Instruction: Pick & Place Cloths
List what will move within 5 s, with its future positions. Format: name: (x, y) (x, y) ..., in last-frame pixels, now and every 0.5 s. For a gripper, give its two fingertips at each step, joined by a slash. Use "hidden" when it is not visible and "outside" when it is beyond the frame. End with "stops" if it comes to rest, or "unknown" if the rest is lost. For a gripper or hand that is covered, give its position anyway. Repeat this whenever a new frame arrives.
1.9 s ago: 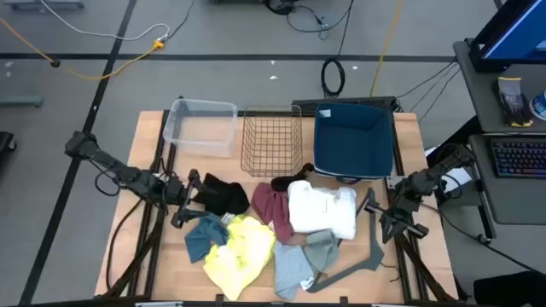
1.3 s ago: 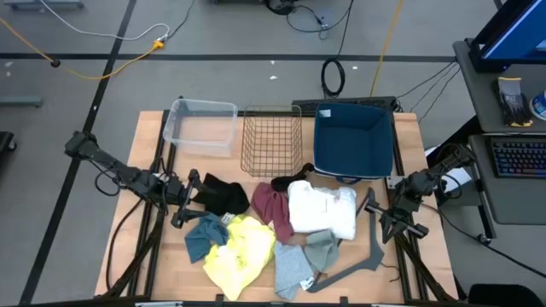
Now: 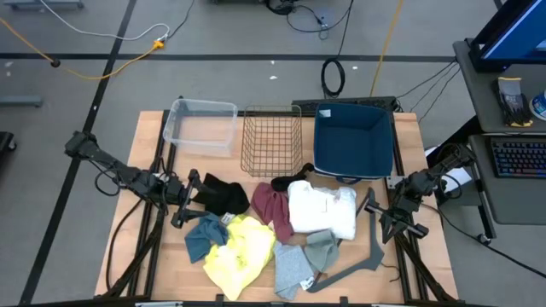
robot's right gripper: (383, 244)/(383, 244) (383, 244)/(383, 244) (383, 244)/(383, 243) (383, 244)/(383, 243) (383, 244)/(383, 243) (383, 243)/(382, 243) (353, 216)/(353, 216) (350, 217)/(350, 217) (347, 221)/(346, 219) (332, 234)/(328, 225) (317, 244)/(312, 234)

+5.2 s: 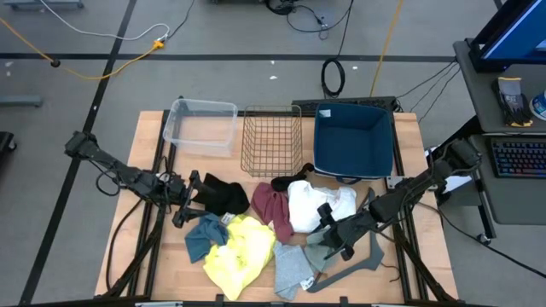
gray-green sock: (322, 250) (321, 251) (320, 252) (320, 251) (316, 249) (302, 240) (295, 227) (279, 229) (273, 226) (268, 220) (268, 216)
robot's left gripper: (218, 194)/(211, 214) (218, 194)/(211, 214) (218, 194)/(211, 214) (218, 194)/(211, 214) (217, 186)/(212, 205) (217, 184)/(212, 206) (232, 189)/(230, 213) (254, 195)/(253, 221) (258, 197)/(258, 223) (259, 212)/(253, 237) (262, 201)/(258, 226)
robot's right gripper: (318, 244)/(313, 233) (320, 242)/(316, 232) (318, 240)/(316, 236) (317, 239)/(317, 238) (316, 238)/(316, 237) (308, 227)/(308, 226) (301, 213)/(301, 213) (281, 217)/(281, 217) (270, 210)/(270, 210) stops

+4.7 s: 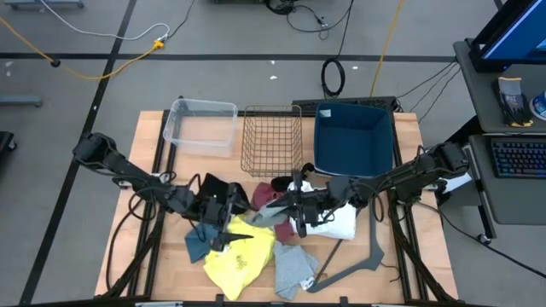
gray-green sock: (267, 215) (269, 217) (269, 217) (269, 217) (268, 217) (262, 217) (249, 203) (229, 169) (214, 134) (209, 110) (207, 107)
robot's left gripper: (259, 211)/(253, 236) (263, 196)/(260, 221) (264, 194)/(261, 219) (269, 199)/(264, 223) (282, 204)/(279, 223) (278, 215)/(278, 216) (262, 198)/(262, 198) (240, 158)/(240, 158) (220, 115)/(220, 115) (211, 89)/(211, 89) (213, 94)/(213, 94)
robot's right gripper: (268, 207)/(268, 207) (269, 206)/(269, 206) (269, 204)/(269, 204) (269, 203)/(269, 203) (269, 205)/(269, 205) (268, 207)/(268, 204) (273, 215)/(271, 206) (285, 213)/(283, 205) (305, 203)/(304, 199) (318, 197)/(318, 197) (321, 197)/(321, 197)

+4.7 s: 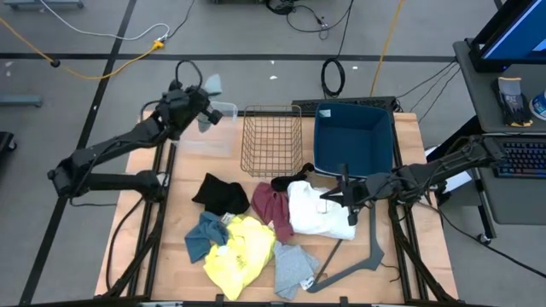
gray-green sock: (208, 103) (206, 110) (205, 117) (203, 124) (204, 125) (206, 128) (209, 132) (212, 134) (216, 135) stops
robot's left gripper: (210, 87)/(210, 87) (213, 101)/(213, 101) (207, 109)/(207, 109) (203, 116)/(203, 116) (206, 119)/(206, 119) (208, 125)/(208, 125) (209, 131)/(209, 131) (207, 130)/(212, 131) (208, 126)/(217, 128) (214, 122)/(222, 126) (222, 153)/(228, 161)

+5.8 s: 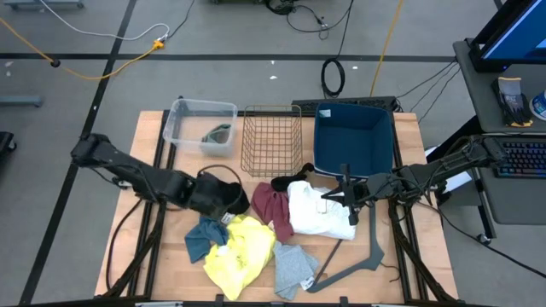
blue cloth: (205, 236) (205, 236) (205, 236) (205, 236) (205, 236) (205, 236) (205, 236) (204, 236) (202, 235) (205, 229) (217, 215)
robot's left gripper: (206, 197)/(216, 205) (202, 200)/(212, 206) (192, 223)/(204, 228) (195, 226)/(207, 230) (195, 225)/(208, 229) (202, 227)/(214, 232) (207, 226)/(218, 230) (206, 228)/(216, 232) (210, 233)/(211, 233) (205, 227)/(205, 227) (218, 217)/(218, 217)

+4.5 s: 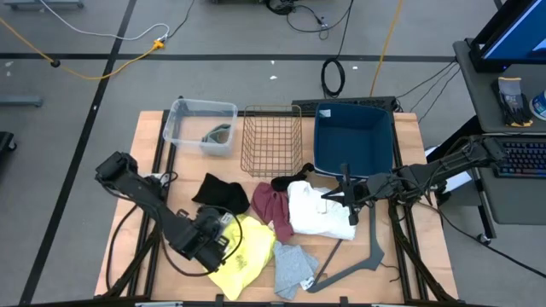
blue cloth: (205, 229) (217, 215) (236, 194) (241, 159) (227, 120) (209, 95) (202, 92) (203, 100) (196, 118) (192, 127) (192, 129)
robot's left gripper: (205, 227)/(205, 227) (218, 217)/(218, 217) (233, 195)/(233, 195) (237, 159)/(237, 159) (226, 118)/(226, 118) (208, 93)/(208, 93) (197, 89)/(197, 89) (197, 96)/(197, 96) (191, 114)/(191, 114) (185, 128)/(185, 128) (193, 130)/(193, 130)

